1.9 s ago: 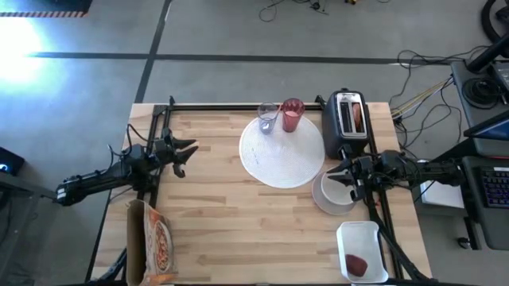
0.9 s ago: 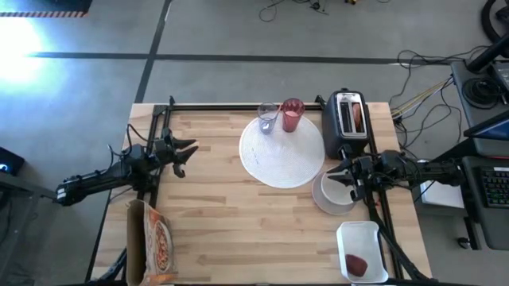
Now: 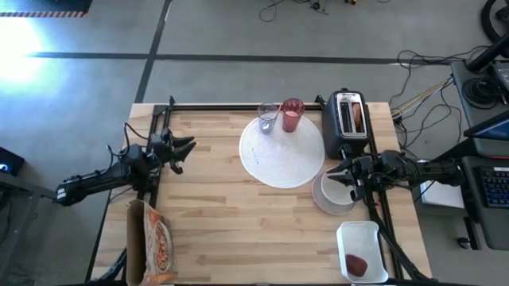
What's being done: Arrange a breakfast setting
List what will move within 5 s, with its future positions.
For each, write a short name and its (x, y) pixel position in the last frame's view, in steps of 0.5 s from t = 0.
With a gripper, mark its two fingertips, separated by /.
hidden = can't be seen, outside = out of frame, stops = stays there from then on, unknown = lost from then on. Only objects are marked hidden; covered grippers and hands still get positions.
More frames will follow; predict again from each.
robot's left gripper: (195, 138)/(196, 142) (183, 135)/(186, 137) (175, 143)/(179, 145) (167, 151)/(176, 153) (168, 156)/(180, 158) (172, 176)/(185, 179) (171, 199)/(185, 203) (154, 213)/(170, 214) (145, 223)/(163, 223) (140, 227)/(158, 228) (141, 224)/(155, 226)

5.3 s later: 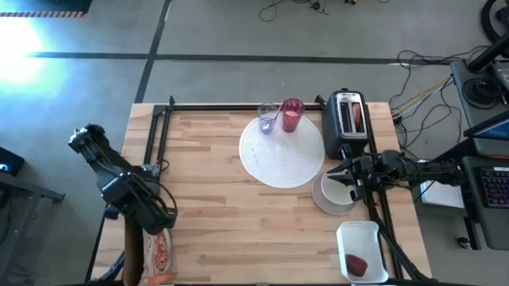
orange and white cereal bag: (150, 245) (147, 245) (154, 233) (169, 214) (176, 189) (178, 163) (183, 148) stops
robot's left gripper: (146, 224)/(152, 225) (151, 223)/(152, 223) (155, 218)/(155, 218) (172, 194)/(172, 194) (183, 161)/(183, 161) (183, 131)/(183, 131) (191, 116)/(191, 116) (191, 119)/(191, 119) (188, 122)/(188, 122) (182, 120)/(182, 120) (187, 145)/(187, 145)

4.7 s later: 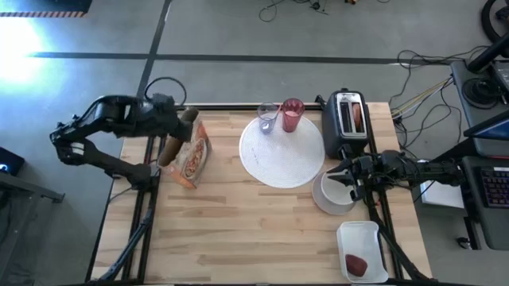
robot's left gripper: (183, 125)/(183, 125) (191, 159)/(191, 159) (194, 197)/(194, 197) (178, 208)/(178, 208) (175, 209)/(186, 212) (177, 202)/(195, 206) (176, 194)/(194, 198) (176, 187)/(194, 191) (175, 177)/(193, 181) (180, 168)/(196, 171) (183, 164)/(198, 168)

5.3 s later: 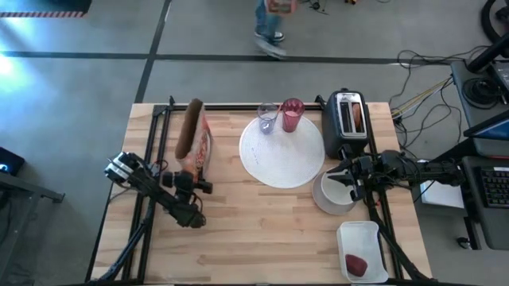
orange and white cereal bag: (194, 142) (204, 143) (208, 143) (198, 134) (186, 126) (175, 121) (171, 119) (170, 117) (168, 115) stops
robot's left gripper: (191, 164)/(202, 167) (201, 167)/(202, 167) (205, 167)/(205, 167) (197, 158)/(197, 158) (185, 150)/(185, 150) (176, 145)/(176, 145) (174, 144)/(174, 144) (169, 140)/(169, 140) (167, 137)/(167, 137) (165, 138)/(168, 137) (163, 143)/(172, 141)

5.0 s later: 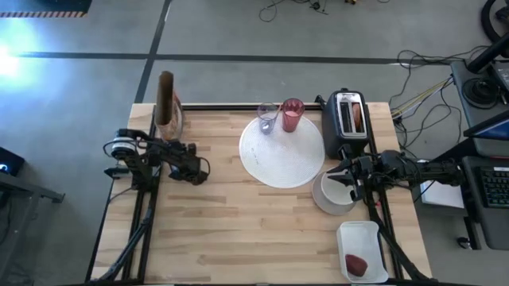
robot's left gripper: (163, 143)/(172, 141) (166, 146)/(177, 144) (170, 153)/(181, 152) (178, 163)/(190, 162) (206, 167)/(217, 171) (215, 172)/(225, 178) (221, 177)/(230, 186) (233, 176)/(241, 186) (245, 193)/(249, 206) (257, 188)/(259, 200) (264, 175)/(266, 187)
robot's right gripper: (326, 178)/(325, 175) (326, 178)/(325, 175) (326, 178)/(325, 175) (326, 178)/(325, 175) (326, 178)/(325, 175) (326, 178)/(325, 175) (326, 178)/(325, 175) (326, 178)/(325, 175) (326, 178)/(325, 175) (327, 176)/(326, 173) (331, 139)/(332, 138)

